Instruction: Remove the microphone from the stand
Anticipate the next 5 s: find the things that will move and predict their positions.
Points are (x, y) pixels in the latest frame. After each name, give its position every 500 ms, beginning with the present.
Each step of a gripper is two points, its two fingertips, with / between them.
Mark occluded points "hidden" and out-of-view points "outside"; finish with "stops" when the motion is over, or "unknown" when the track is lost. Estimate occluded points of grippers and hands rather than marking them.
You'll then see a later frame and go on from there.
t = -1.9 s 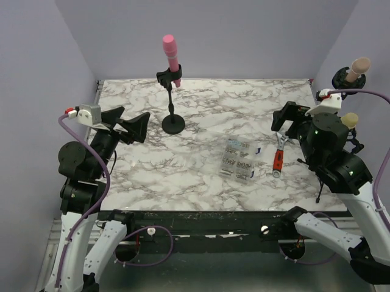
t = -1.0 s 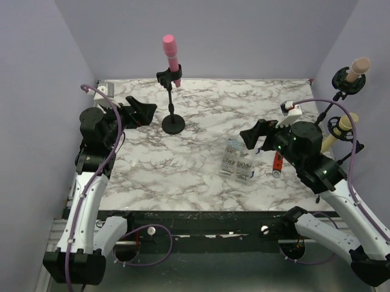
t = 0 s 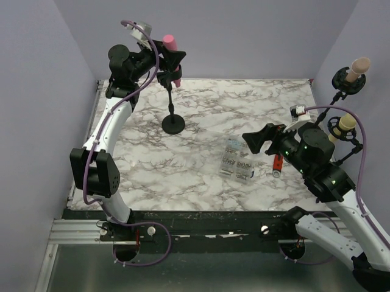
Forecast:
pink microphone: (172, 60) (170, 59) (162, 76) (160, 101) (159, 111) (163, 113) (161, 112) (159, 109) (160, 105) (159, 105) (153, 115)
black round-base stand with clip: (171, 103) (171, 103) (167, 118) (167, 140) (167, 147) (168, 151) (168, 151) (167, 150) (167, 149) (167, 149) (160, 159)
robot's left gripper: (167, 43)/(182, 51) (167, 50)/(175, 53) (159, 68)/(167, 71) (158, 94)/(166, 99) (157, 109)/(165, 115) (163, 112)/(171, 118) (162, 115)/(178, 126) (147, 118)/(169, 134) (122, 142)/(147, 151) (120, 141)/(145, 149) (123, 143)/(147, 148)
robot's right gripper: (244, 134)/(263, 131) (244, 135)/(263, 133) (237, 136)/(255, 135) (228, 138)/(245, 137) (218, 142)/(233, 140) (210, 146)/(225, 143) (197, 142)/(213, 136) (172, 137)/(190, 123) (153, 114)/(176, 100) (150, 108)/(159, 103) (139, 127)/(146, 120)

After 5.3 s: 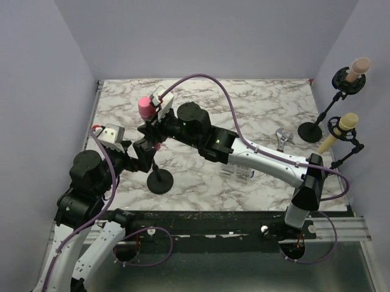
pink microphone: (150, 121) (154, 115) (181, 105) (214, 111) (208, 139) (190, 148) (197, 131) (204, 115) (207, 110) stops
black round-base stand with clip: (155, 165) (154, 164) (152, 160) (144, 152) (135, 140) (116, 132) stops
robot's left gripper: (133, 141)/(156, 148) (143, 142)/(148, 144) (138, 141)/(146, 144) (124, 133)/(134, 133) (112, 114)/(123, 111) (91, 106)/(103, 101) (92, 111)/(103, 106) (89, 112)/(102, 105) (78, 106)/(104, 94) (81, 104)/(108, 94) (84, 104)/(111, 95)
robot's right gripper: (138, 129)/(144, 121) (139, 126)/(145, 119) (163, 100)/(171, 92) (197, 114)/(207, 110) (194, 139)/(202, 135) (180, 147)/(187, 144) (190, 103)/(197, 102) (203, 103)/(209, 102) (203, 108)/(209, 107) (197, 108)/(211, 106) (196, 100)/(214, 98)

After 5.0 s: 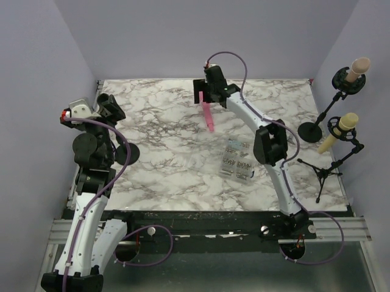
black round-base stand with clip: (119, 133) (118, 133) (118, 133) (118, 133) (118, 133) (118, 133) (119, 139) stops
robot's left gripper: (84, 104)/(111, 95) (85, 103)/(111, 92) (90, 98)/(105, 91) (108, 100)/(118, 98) (104, 101)/(115, 100) (107, 101)/(112, 100) (112, 108)/(115, 108) (112, 118)/(120, 117) (107, 101)/(133, 98) (135, 103)/(157, 105) (152, 111)/(171, 119)
robot's right gripper: (196, 99)/(214, 98) (202, 111)/(219, 110) (203, 122)/(217, 121) (204, 123)/(217, 122) (204, 124)/(218, 122) (205, 125)/(219, 122) (205, 125)/(219, 123) (205, 125)/(220, 122) (204, 129)/(219, 127) (214, 128)/(232, 127) (245, 97)/(269, 99)

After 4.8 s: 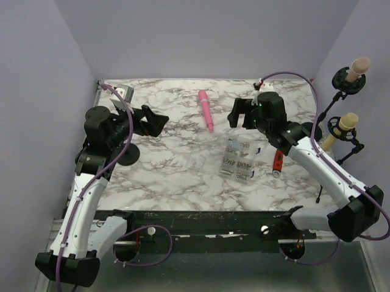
yellow microphone: (339, 132) (339, 132) (339, 132) (339, 132) hidden hidden hidden (331, 64) (227, 98) (222, 107) (225, 112)
robot's left gripper: (148, 111)/(167, 116) (159, 114)/(178, 125) (168, 121)/(187, 136) (171, 123)/(190, 140) (171, 125)/(191, 143) (169, 125)/(190, 142) (168, 124)/(189, 140) (157, 120)/(180, 134) (146, 115)/(171, 124) (155, 86)/(180, 95) (164, 98)/(187, 109)
robot's right gripper: (230, 116)/(251, 116) (273, 79)/(300, 85) (339, 89)/(363, 107) (347, 105)/(369, 123) (340, 115)/(357, 128) (347, 113)/(360, 121) (364, 86)/(380, 96) (337, 50)/(357, 55) (226, 81)/(238, 80) (220, 90)/(232, 88) (222, 94)/(233, 93)

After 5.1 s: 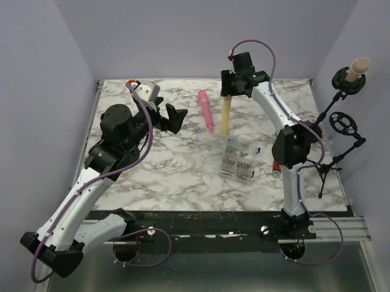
yellow microphone: (226, 113) (223, 112) (219, 112) (218, 112) (218, 112) (223, 112) (228, 112) (224, 112) stops
robot's left gripper: (164, 98)/(187, 110) (165, 98)/(188, 110) (166, 99)/(189, 110) (168, 100)/(191, 110) (173, 102)/(195, 113) (181, 106)/(202, 119) (185, 108)/(205, 123) (187, 111)/(207, 127) (187, 111)/(207, 128) (189, 113)/(209, 130) (192, 116)/(211, 133)
robot's right gripper: (222, 95)/(232, 94) (216, 93)/(226, 92) (212, 96)/(221, 95) (210, 97)/(222, 96) (213, 95)/(228, 95) (241, 107)/(259, 109) (292, 123)/(310, 134) (313, 142)/(326, 158) (327, 150)/(338, 168) (330, 153)/(340, 169) (325, 150)/(336, 166)

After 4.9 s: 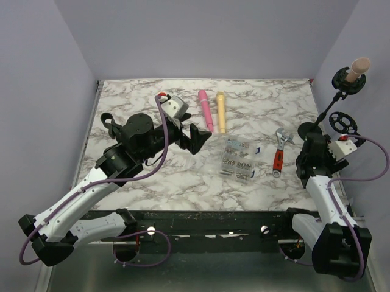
black tripod stand with ring mount: (338, 150) (338, 150) (338, 150) (337, 150) (337, 149) (336, 148) (336, 147) (338, 147) (335, 141) (315, 129) (288, 115)
robot's left gripper: (192, 115)/(211, 133) (201, 120)/(219, 137) (203, 122)/(221, 140) (201, 121)/(219, 140) (201, 121)/(220, 140) (202, 122)/(220, 141) (201, 121)/(220, 141) (201, 121)/(220, 141) (201, 121)/(220, 141) (200, 120)/(219, 139) (196, 118)/(216, 137)
robot's right gripper: (325, 149)/(336, 166) (330, 153)/(338, 168) (333, 151)/(341, 164) (333, 153)/(339, 162) (335, 156)/(338, 160) (335, 151)/(341, 160) (337, 153)/(340, 157) (339, 153)/(342, 157) (339, 145)/(342, 149) (317, 132)/(321, 135) (288, 112)/(292, 113)

